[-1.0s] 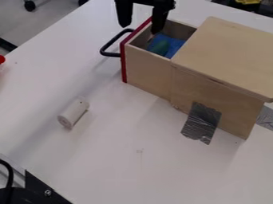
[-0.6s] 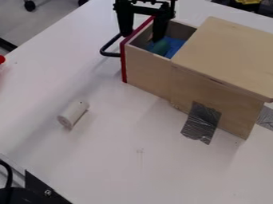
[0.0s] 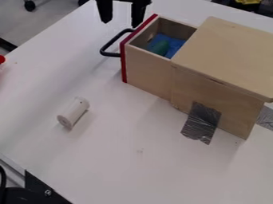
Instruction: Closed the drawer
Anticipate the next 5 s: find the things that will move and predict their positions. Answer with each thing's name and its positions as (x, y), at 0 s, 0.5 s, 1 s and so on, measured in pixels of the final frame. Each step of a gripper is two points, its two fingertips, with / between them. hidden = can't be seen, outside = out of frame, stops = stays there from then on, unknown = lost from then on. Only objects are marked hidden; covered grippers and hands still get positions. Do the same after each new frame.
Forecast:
wooden drawer with red front: (163, 58) (163, 58) (163, 58) (163, 58) (164, 59) (169, 61) (171, 63) (173, 64) (173, 64) (196, 71) (200, 73)
green toy vegetable: (159, 49) (159, 49) (159, 49) (159, 49) (160, 50) (164, 52) (167, 53) (170, 53) (170, 53) hidden hidden
black robot gripper: (106, 23)/(135, 27) (102, 26)/(130, 32) (103, 27)/(130, 32) (102, 29)/(128, 33) (105, 40)/(131, 43) (107, 44)/(134, 49) (108, 48)/(134, 54) (109, 50)/(135, 56) (113, 46)/(139, 51) (136, 51)/(162, 57) (141, 52)/(167, 59)

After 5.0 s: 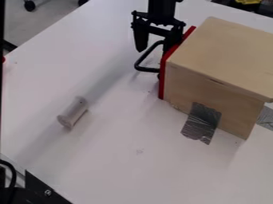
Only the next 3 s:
wooden drawer with red front: (200, 73) (207, 75) stops
black robot gripper: (141, 52)/(167, 59) (146, 54)/(172, 61) (145, 55)/(171, 63) (133, 49)/(159, 50) (120, 35)/(147, 33) (107, 20)/(136, 18) (100, 11)/(129, 9)

